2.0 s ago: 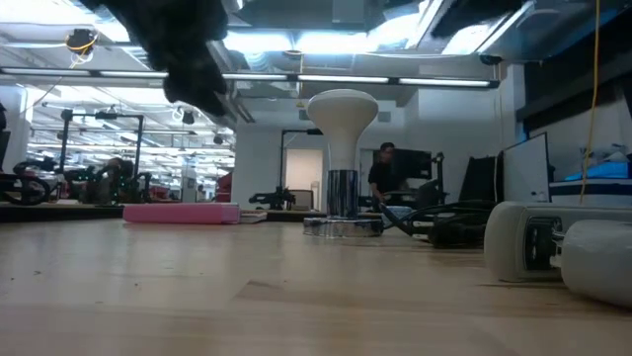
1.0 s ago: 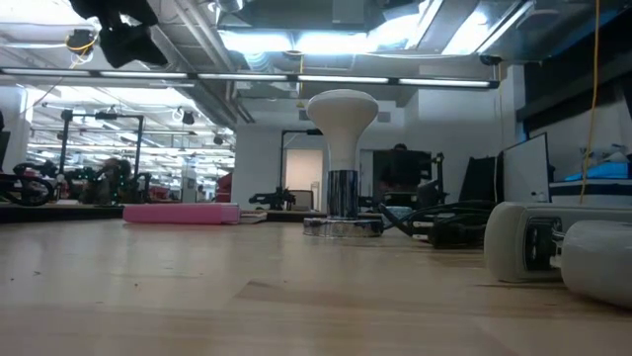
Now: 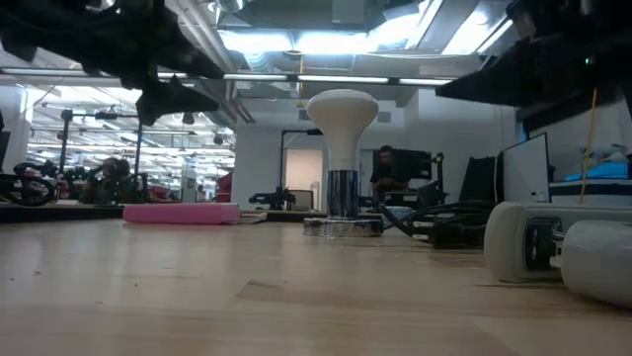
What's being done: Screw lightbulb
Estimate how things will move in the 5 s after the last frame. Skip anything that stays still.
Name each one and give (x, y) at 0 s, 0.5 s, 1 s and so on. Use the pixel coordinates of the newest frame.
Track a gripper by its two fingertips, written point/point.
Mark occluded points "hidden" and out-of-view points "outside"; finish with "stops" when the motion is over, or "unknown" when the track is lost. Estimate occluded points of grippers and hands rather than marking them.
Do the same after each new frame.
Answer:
robot's left gripper: (219, 105)/(223, 77) (225, 157)/(236, 132) (244, 144)/(252, 119) (243, 144)/(252, 120) (243, 145)/(251, 122) (243, 145)/(252, 121) (243, 146)/(251, 122) (243, 146)/(251, 124) stops
robot's right gripper: (438, 91)/(435, 91) (436, 124)/(433, 124) (421, 118)/(421, 118) (407, 137)/(412, 137) (404, 141)/(407, 142) (391, 138)/(394, 138) (382, 169)/(388, 164) (385, 178)/(388, 172) (364, 173)/(370, 173) (341, 159)/(349, 161) (316, 167)/(326, 166)

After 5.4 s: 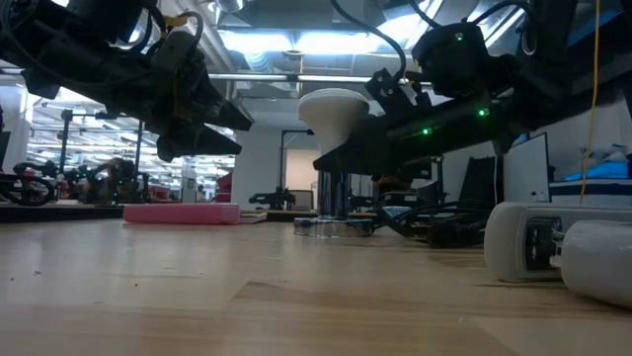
white light bulb: (334, 126) (333, 116) (332, 107) (326, 82) (317, 54) (312, 46) (311, 62) (312, 61) (314, 59) (315, 57) (314, 52)
chrome lamp base: (334, 208) (330, 199) (327, 190) (314, 164) (300, 137) (291, 133) (292, 156) (289, 158) (285, 160) (281, 161) (281, 153)
bundled black power cord: (450, 224) (447, 224) (443, 224) (416, 222) (387, 221) (383, 221) (385, 222) (361, 226) (336, 230) (312, 234) (298, 231)
white device with chrome neck: (565, 252) (565, 252) (565, 252) (565, 252) (565, 252) (565, 252) (565, 252) (569, 252) (574, 252) stops
robot's left gripper: (241, 149)/(249, 128) (241, 149)/(249, 128) (239, 153)/(247, 133) (239, 152)/(248, 127) (288, 177)/(307, 142) (285, 183)/(306, 154) (285, 185)/(298, 169) (261, 175)/(268, 160) (254, 170)/(260, 156) (267, 159)/(273, 146) (260, 113)/(260, 97)
robot's right gripper: (316, 167)/(326, 167) (318, 166)/(326, 165) (314, 152)/(322, 153) (310, 118)/(318, 122) (293, 91)/(302, 94) (286, 83)/(293, 87) (283, 99)/(289, 101) (280, 99)/(281, 101) (282, 99)/(281, 101) (285, 101)/(281, 103) (283, 107)/(283, 107)

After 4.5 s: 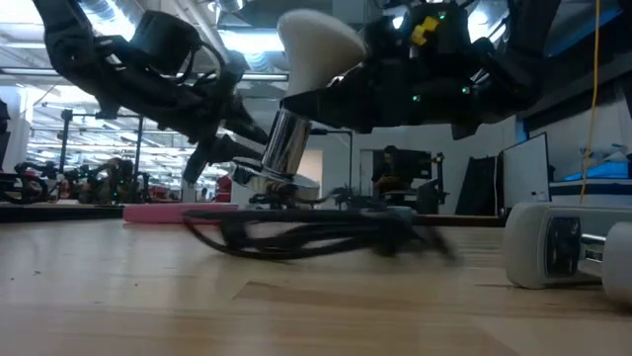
white light bulb: (315, 57) (314, 52) (313, 47) (314, 41) (314, 36) (314, 37) (314, 38) (314, 40) (313, 44) (311, 57) (310, 77)
chrome lamp base: (281, 161) (281, 153) (281, 146) (281, 137) (280, 132) (277, 132) (275, 132) (274, 133) (277, 138) (282, 148) (289, 162)
bundled black power cord: (312, 234) (298, 231) (283, 228) (275, 225) (265, 224) (245, 224) (225, 223) (199, 218) (163, 208) (167, 209) (198, 219)
robot's left gripper: (267, 159)/(273, 146) (260, 113)/(260, 97) (249, 121)/(246, 96) (226, 157)/(229, 118) (243, 158)/(251, 127) (251, 142)/(253, 134) (248, 136)/(250, 127) (254, 137)/(256, 128) (268, 126)/(271, 114) (260, 136)/(263, 109) (188, 190)/(196, 163)
robot's right gripper: (285, 101)/(281, 103) (283, 107)/(283, 107) (283, 106)/(283, 106) (282, 83)/(284, 83) (283, 78)/(285, 78) (279, 72)/(281, 72) (280, 70)/(279, 70) (280, 74)/(279, 73) (280, 86)/(279, 84) (280, 90)/(283, 87) (280, 93)/(285, 89)

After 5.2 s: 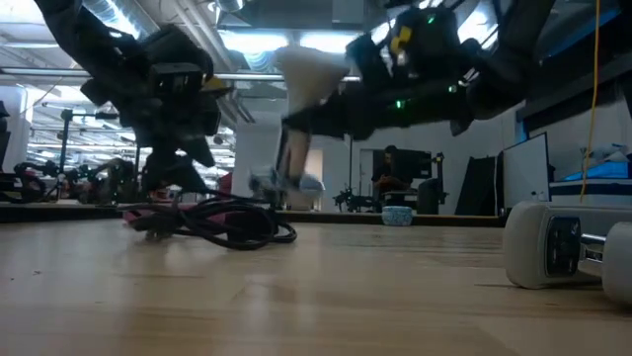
white light bulb: (310, 85) (307, 98) (303, 108) (300, 117) (301, 118) (302, 119) (303, 121) (305, 124) (306, 124) (303, 120) (300, 113)
chrome lamp base: (292, 168) (294, 182) (296, 192) (298, 202) stops
robot's left gripper: (202, 191)/(208, 167) (247, 186)/(260, 165) (269, 229)/(286, 210) (267, 232)/(272, 228) (254, 225)/(254, 225) (253, 226)/(262, 214) (262, 219)/(275, 202) (257, 223)/(268, 212) (242, 234)/(248, 230) (225, 237)/(230, 240) (228, 221)/(235, 226)
robot's right gripper: (283, 118)/(286, 117) (287, 141)/(292, 141) (283, 145)/(288, 145) (285, 155)/(288, 155) (286, 159)/(289, 159) (286, 160)/(289, 160) (288, 160)/(293, 162) (291, 162)/(299, 164) (290, 161)/(297, 163) (287, 159)/(292, 162) (286, 152)/(285, 157)

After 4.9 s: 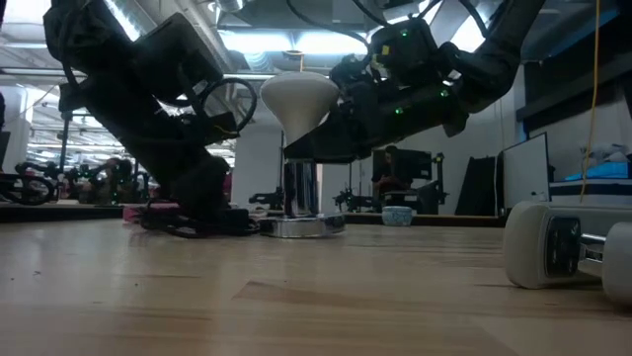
bundled black power cord: (200, 220) (232, 213) (220, 215) (212, 215) (209, 215) (213, 217) (289, 214) (373, 219) (375, 219) (376, 219) (386, 219)
robot's left gripper: (227, 224)/(233, 230) (245, 202)/(254, 206) (259, 173)/(268, 172) (229, 153)/(234, 143) (267, 176)/(272, 167) (269, 215)/(278, 211) (258, 219)/(267, 220) (266, 193)/(273, 194) (251, 152)/(256, 142) (274, 183)/(282, 172) (274, 217)/(284, 211)

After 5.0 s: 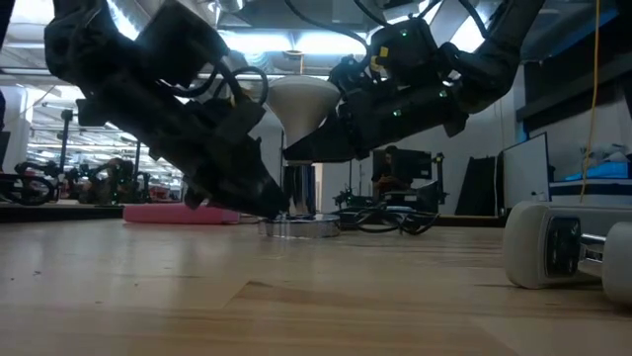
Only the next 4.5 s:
bundled black power cord: (386, 219) (431, 227) (410, 227) (389, 227) (346, 227) (290, 227) (241, 228) (224, 228) stops
robot's left gripper: (274, 217)/(284, 211) (268, 221)/(277, 220) (269, 205)/(279, 204) (262, 166)/(270, 156) (285, 193)/(295, 183) (271, 221)/(282, 217) (266, 222)/(275, 223) (262, 200)/(271, 202) (263, 148)/(271, 141) (273, 184)/(282, 176)

